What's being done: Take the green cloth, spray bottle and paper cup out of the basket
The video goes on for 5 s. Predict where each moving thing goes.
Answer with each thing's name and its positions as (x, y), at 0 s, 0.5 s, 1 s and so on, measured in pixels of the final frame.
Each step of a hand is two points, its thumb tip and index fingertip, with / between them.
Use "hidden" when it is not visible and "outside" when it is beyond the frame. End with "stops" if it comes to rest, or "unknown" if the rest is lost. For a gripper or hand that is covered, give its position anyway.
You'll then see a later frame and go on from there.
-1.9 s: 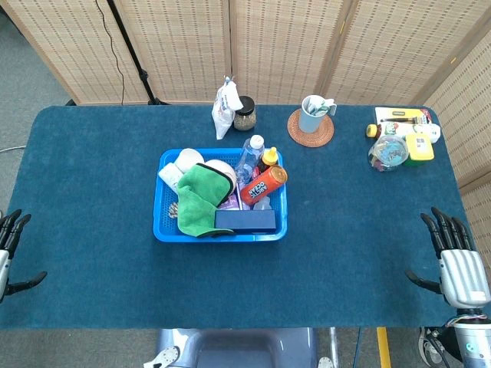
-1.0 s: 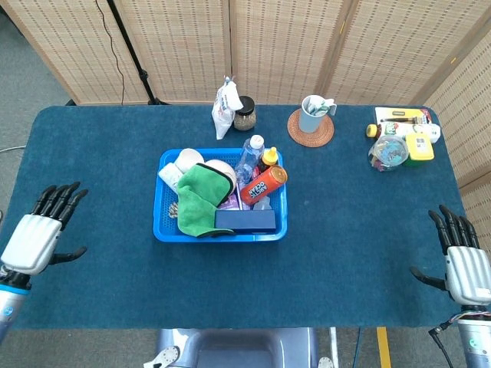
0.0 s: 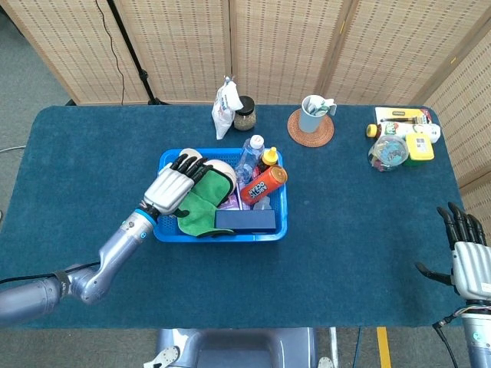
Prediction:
green cloth: (202, 201) (203, 208) (198, 189) (112, 146) (85, 141) (100, 164) stops
left robot hand: (188, 213)/(212, 166) (196, 202)/(209, 180) (176, 179)/(186, 157) (82, 140)/(82, 120) (64, 134)/(54, 93) (106, 165)/(103, 108) (149, 199)/(165, 153) (168, 200)/(184, 166) (170, 201)/(185, 170) (174, 201)/(186, 174) (174, 199)/(184, 176)
right robot hand: (416, 264)/(438, 208) (417, 262)/(441, 206) (415, 264)/(438, 208) (406, 269)/(424, 211) (401, 271)/(417, 213) (403, 270)/(419, 213) (406, 270)/(422, 213) (407, 269)/(424, 212) stops

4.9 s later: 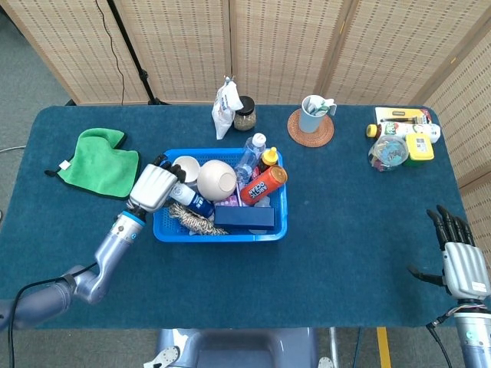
white and blue spray bottle: (186, 195) (186, 185) (175, 181) (177, 183) (178, 183) (165, 171) (119, 151) (80, 159) (77, 184) (74, 195) (74, 195)
white paper cup: (186, 170) (183, 159) (170, 156) (176, 166) stops
beige bowl: (216, 179) (216, 170) (216, 169) (216, 169) (217, 168) (216, 172) (213, 179) stops
left robot hand: (173, 201)/(184, 178) (175, 193)/(181, 170) (164, 189)/(169, 167) (174, 194)/(179, 173) (175, 194)/(179, 172) (159, 184)/(162, 160) (115, 165)/(113, 140) (93, 168)/(87, 132) (120, 181)/(115, 126) (153, 180)/(153, 139) (168, 178)/(171, 152)

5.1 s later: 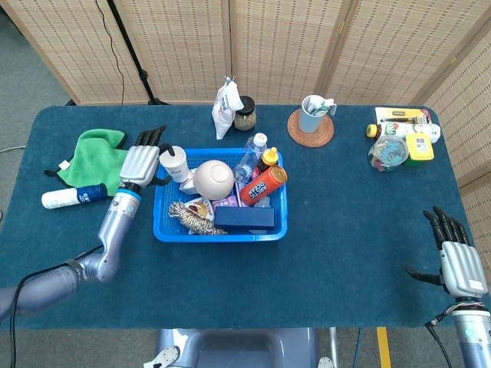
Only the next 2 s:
white paper cup: (175, 164) (177, 162) (173, 153) (133, 141) (150, 146)
left robot hand: (171, 177)/(173, 154) (174, 168)/(176, 156) (165, 161)/(167, 151) (124, 150)/(125, 140) (121, 172)/(109, 117)

